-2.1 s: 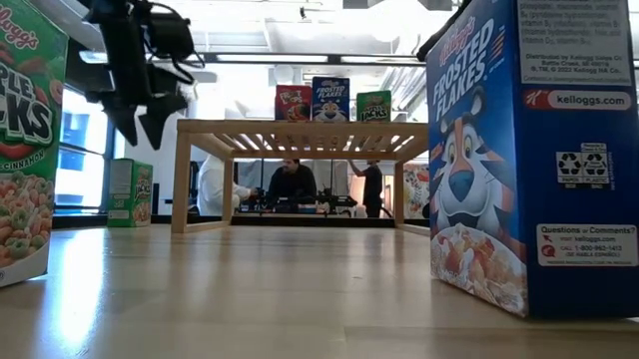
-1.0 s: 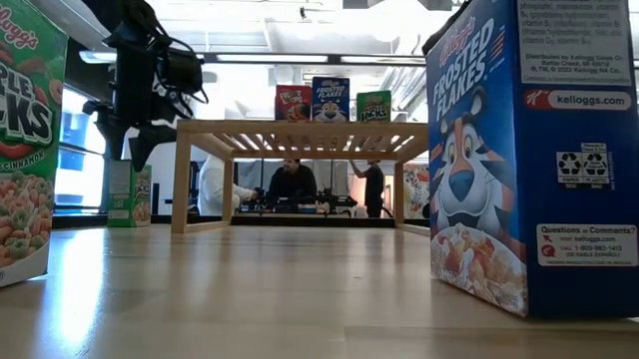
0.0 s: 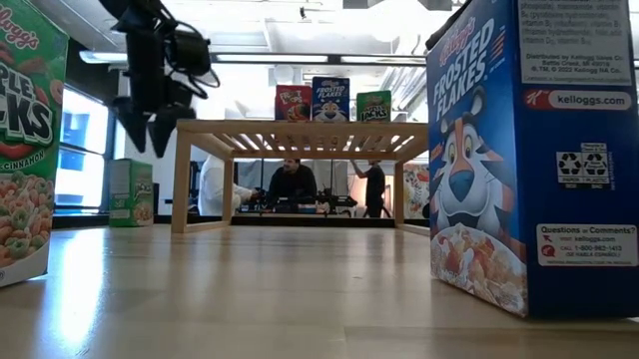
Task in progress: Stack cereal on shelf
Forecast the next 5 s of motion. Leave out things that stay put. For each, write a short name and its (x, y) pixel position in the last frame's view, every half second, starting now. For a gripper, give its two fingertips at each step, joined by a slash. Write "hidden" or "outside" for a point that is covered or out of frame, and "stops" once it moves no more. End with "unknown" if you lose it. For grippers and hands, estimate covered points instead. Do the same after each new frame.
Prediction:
robot's left gripper: (143, 151)/(159, 156) (145, 146)/(161, 151) (148, 149)/(164, 151) (140, 147)/(164, 152) (130, 160)/(153, 170) (127, 162)/(150, 173) (128, 164)/(148, 174) (127, 163)/(147, 174) (127, 163)/(147, 174) (129, 165)/(145, 174) (130, 167)/(139, 173)

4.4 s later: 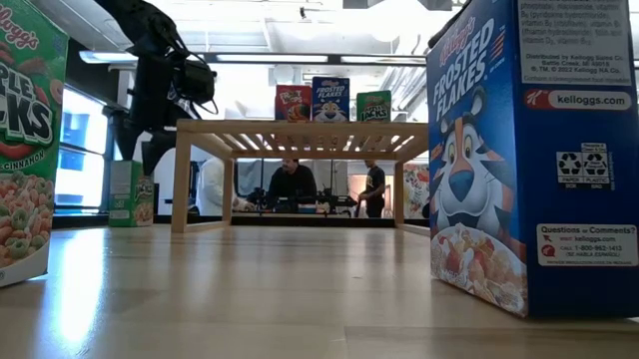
green Apple Jacks cereal box: (132, 192) (128, 192) (125, 192) (121, 192) (119, 192) (117, 191) (116, 191) (112, 172) (115, 122) (136, 45) hidden
robot's left gripper: (129, 164)/(147, 174) (130, 167)/(139, 173) (121, 159)/(134, 168) (115, 158)/(129, 168) (115, 159)/(130, 169) (114, 162)/(126, 174) (117, 165)/(122, 171) (114, 146)/(117, 150) (102, 99)/(106, 101) (118, 24)/(122, 23) outside
robot's right gripper: (431, 57)/(427, 63) (431, 57)/(427, 63) (432, 58)/(427, 64) (434, 59)/(429, 65) (434, 60)/(429, 65) (436, 59)/(431, 65) (436, 59)/(431, 65) (434, 58)/(429, 64) (432, 55)/(427, 62) (437, 51)/(432, 58) (450, 40)/(444, 48)

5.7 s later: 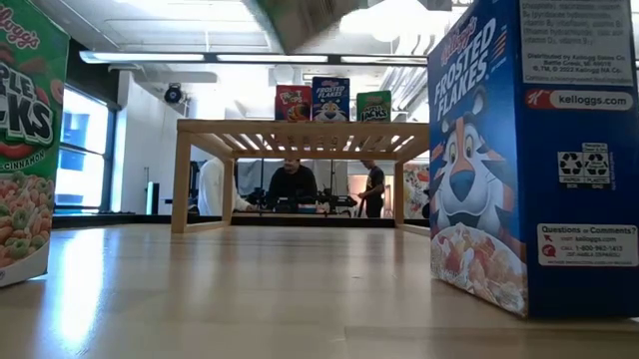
green Apple Jacks cereal box: (300, 2) (320, 136) (316, 179) (297, 179) (294, 179) (298, 179) (309, 182) (312, 183) (312, 183) (315, 183) (315, 132)
robot's left gripper: outside (306, 126)/(304, 129) (325, 110)/(324, 116) (283, 51)/(281, 48) (206, 89)/(206, 88) (266, 134)/(266, 134) (271, 138)/(271, 138) (256, 112)/(256, 112) (225, 87)/(225, 87) (226, 86)/(226, 86) (222, 45)/(222, 45)
robot's right gripper: (494, 1)/(483, 12) (491, 6)/(481, 17) (477, 29)/(465, 42) (427, 28)/(402, 60) (375, 83)/(361, 101) (369, 96)/(362, 108) (367, 81)/(355, 102) (316, 123)/(311, 136) (309, 150)/(305, 159) (310, 168)/(308, 173) (313, 112)/(310, 123)

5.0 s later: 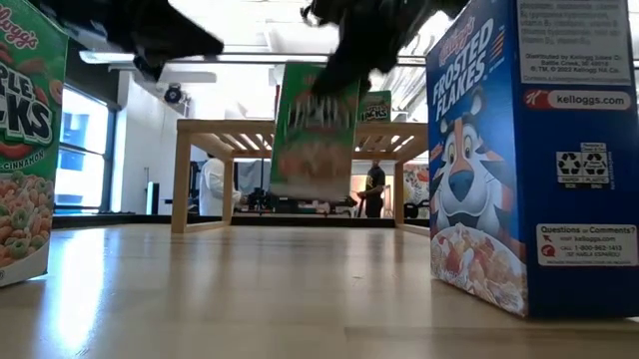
green Apple Jacks cereal box: (315, 132) (356, 14) (383, 92) (377, 106) stops
robot's left gripper: (222, 45)/(222, 45) (217, 15)/(217, 15) (227, 38)/(227, 38) (227, 41)/(227, 41) (226, 45)/(226, 45) (220, 55)/(220, 55) (227, 55)/(227, 55) (238, 42)/(238, 42) (243, 52)/(243, 52) stops
robot's right gripper: (313, 112)/(310, 123) outside/(358, 9) (379, 86)/(378, 88) (373, 104)/(374, 107) (366, 76)/(368, 78) (373, 64)/(373, 64) (382, 72)/(382, 73) (442, 77)/(442, 77) outside outside outside

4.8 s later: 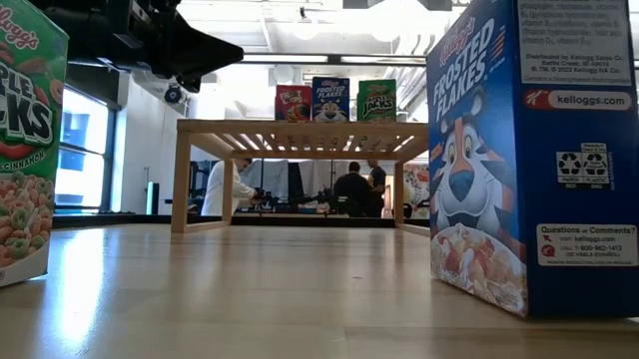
red Froot Loops cereal box: hidden hidden hidden (410, 120) (327, 170) (306, 177) (286, 182) (266, 185) (255, 186) stops
robot's right gripper: outside outside outside (386, 99)/(396, 108) (314, 154)/(319, 158) (288, 140)/(299, 148) (267, 120)/(277, 129) (269, 121)/(280, 132) (268, 118)/(278, 128) (336, 70)/(337, 81) (334, 80)/(335, 82)

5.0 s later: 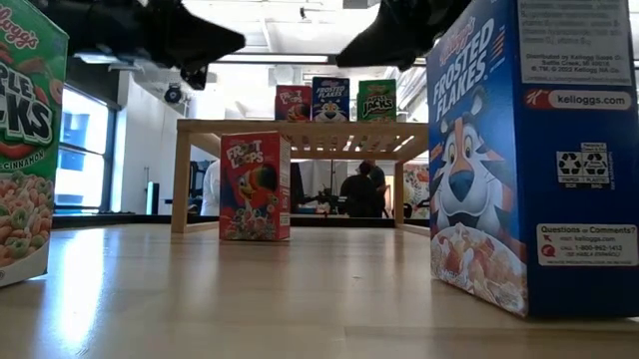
red Froot Loops cereal box: (255, 186) (255, 186) (255, 186) (255, 186) (253, 183) (254, 127) (263, 69) (279, 94) (284, 93) (280, 99) (279, 102)
robot's left gripper: (244, 40)/(244, 40) (250, 64)/(245, 59) (260, 110)/(246, 103) (269, 136)/(255, 132) (267, 154)/(254, 151) (247, 116)/(236, 111) (268, 42)/(265, 39) (277, 77)/(277, 77) (282, 76)/(282, 76) (284, 75)/(283, 76) (284, 49)/(284, 49)
robot's right gripper: (334, 80)/(335, 82) (346, 86)/(346, 86) (348, 91)/(348, 91) (348, 89)/(348, 89) (348, 88)/(348, 88) (348, 88)/(348, 88) (348, 85)/(348, 85) stops

